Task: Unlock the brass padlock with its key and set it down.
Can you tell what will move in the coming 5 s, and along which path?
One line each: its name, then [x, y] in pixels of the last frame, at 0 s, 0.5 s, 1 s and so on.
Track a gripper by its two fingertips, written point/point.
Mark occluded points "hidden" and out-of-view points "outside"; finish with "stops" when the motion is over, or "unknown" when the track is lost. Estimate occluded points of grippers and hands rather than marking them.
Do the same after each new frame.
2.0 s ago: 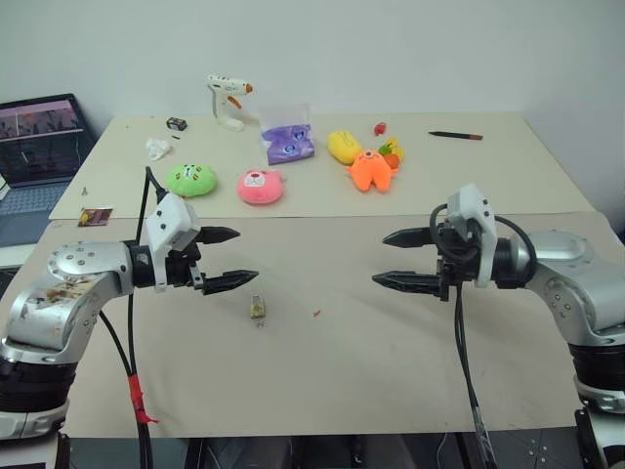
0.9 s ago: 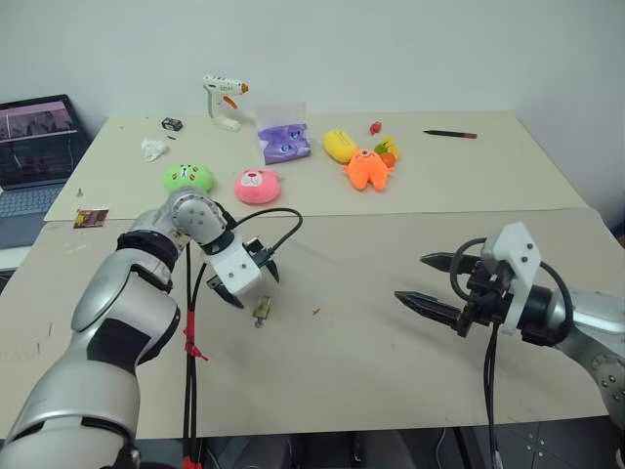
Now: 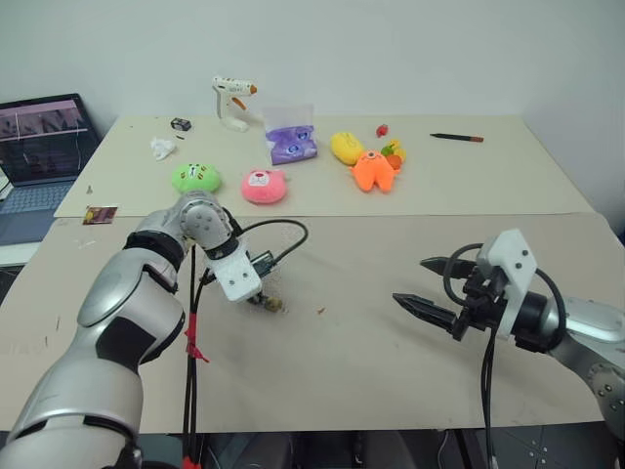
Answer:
brass padlock: [270, 304] [242, 302] [251, 336] [253, 338] [257, 337] [258, 331] [267, 321] [283, 288] [296, 274] [309, 262] [311, 264]
small silver key: [284, 310] [259, 294] [269, 337] [269, 345] [271, 344] [275, 335] [284, 323] [299, 291] [313, 277] [327, 265] [330, 267]
left gripper: [268, 298]/[261, 304] [237, 304]/[234, 310] [243, 327]/[236, 340] [278, 286]/[265, 327] [266, 317]/[249, 356] [278, 306]/[263, 342] [278, 308]/[270, 329] [290, 281]/[283, 295] [303, 267]/[298, 279] [317, 255]/[313, 267] [319, 256]/[315, 269]
right gripper: [420, 262]/[393, 295] [409, 259]/[383, 292] [394, 259]/[372, 293] [395, 261]/[372, 295] [399, 254]/[376, 288] [402, 254]/[378, 288] [400, 254]/[377, 289] [386, 258]/[365, 291] [356, 262]/[340, 291] [331, 268]/[322, 285] [333, 264]/[321, 281]

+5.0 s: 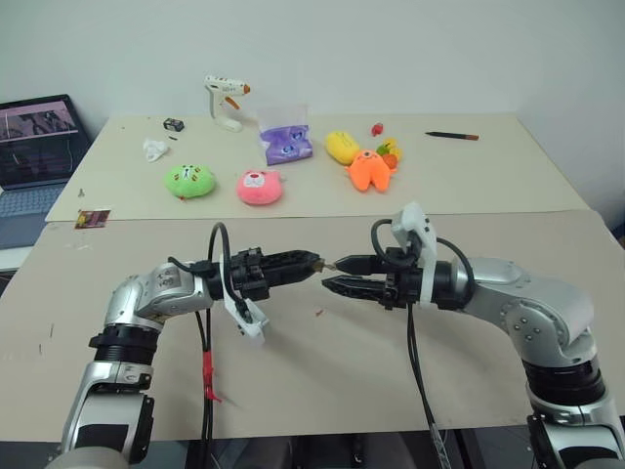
brass padlock: [311, 264] [302, 261] [302, 263] [301, 262] [301, 261] [302, 260] [307, 256] [310, 245] [311, 243] [315, 233] [316, 234]
small silver key: [330, 267] [319, 264] [319, 266] [319, 264] [318, 262] [320, 262] [324, 256] [327, 248] [328, 245] [334, 234] [335, 236]
left gripper: [319, 256]/[315, 269] [310, 254]/[307, 266] [311, 256]/[308, 268] [309, 255]/[307, 267] [309, 254]/[306, 266] [311, 253]/[308, 265] [315, 248]/[313, 259] [317, 237]/[313, 248] [318, 234]/[314, 246] [323, 225]/[319, 237] [324, 225]/[320, 239]
right gripper: [333, 264]/[321, 281] [326, 269]/[326, 272] [328, 259]/[323, 268] [324, 257]/[319, 265] [322, 254]/[316, 263] [317, 258]/[313, 264] [320, 253]/[320, 258] [323, 241]/[324, 245] [322, 244]/[319, 251] [326, 260]/[318, 284] [331, 245]/[320, 268]

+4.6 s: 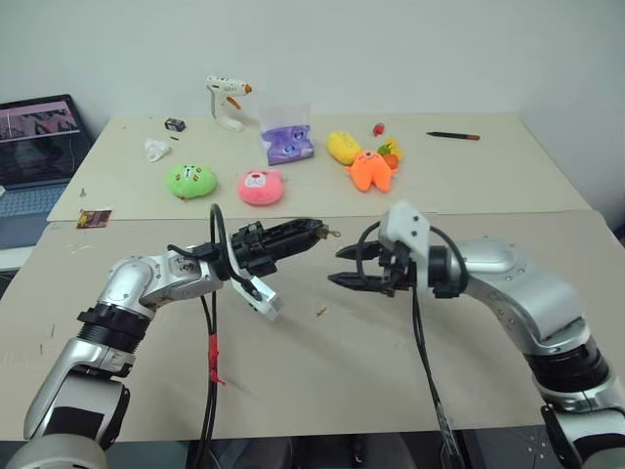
brass padlock: [315, 232] [316, 235] [316, 238] [312, 236] [311, 234] [315, 240] [317, 251] [320, 258] [319, 261] [322, 271] [324, 276]
left gripper: [323, 223]/[320, 236] [324, 226]/[320, 240] [324, 229]/[320, 244] [321, 220]/[321, 245] [306, 203]/[314, 242] [291, 216]/[302, 241] [315, 253]/[318, 259] [324, 266]/[324, 271] [325, 273]/[325, 277] stops
right gripper: [335, 254]/[327, 278] [330, 243]/[319, 266] [325, 232]/[310, 254] [318, 233]/[312, 243] [318, 232]/[314, 241] [323, 237]/[319, 246] [325, 248]/[321, 257] [329, 255]/[324, 264] [329, 256]/[324, 267] [332, 267]/[327, 277] [333, 271]/[329, 281]

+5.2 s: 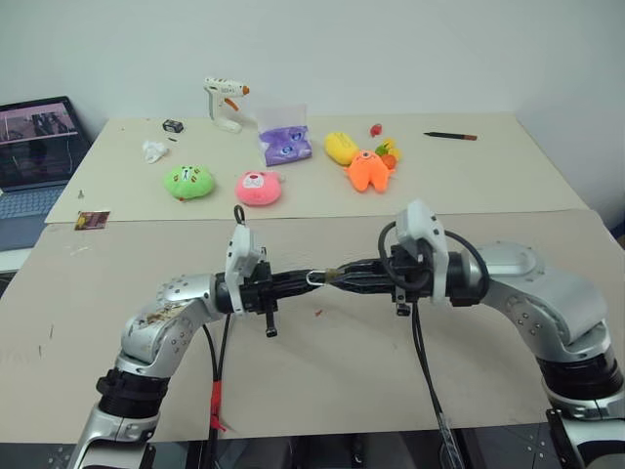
brass padlock: [324, 277] [331, 279] [339, 277] [342, 274] [346, 276] [347, 279] [355, 277] [363, 274] [352, 289] [347, 300] [342, 310]
left gripper: [325, 275]/[325, 279] [328, 278]/[328, 282] [331, 281]/[331, 284] [334, 282]/[334, 285] [336, 282]/[336, 285] [336, 282]/[336, 285] [317, 275]/[321, 299] [294, 266]/[303, 317] [274, 262]/[285, 309] [268, 259]/[284, 302] [262, 256]/[282, 296]
right gripper: [333, 272]/[329, 281] [340, 275]/[336, 284] [347, 273]/[344, 280] [351, 270]/[347, 279] [355, 273]/[350, 281] [355, 277]/[350, 286] [362, 275]/[358, 285] [371, 272]/[367, 281] [380, 273]/[372, 290] [399, 265]/[389, 293] [418, 258]/[405, 295]

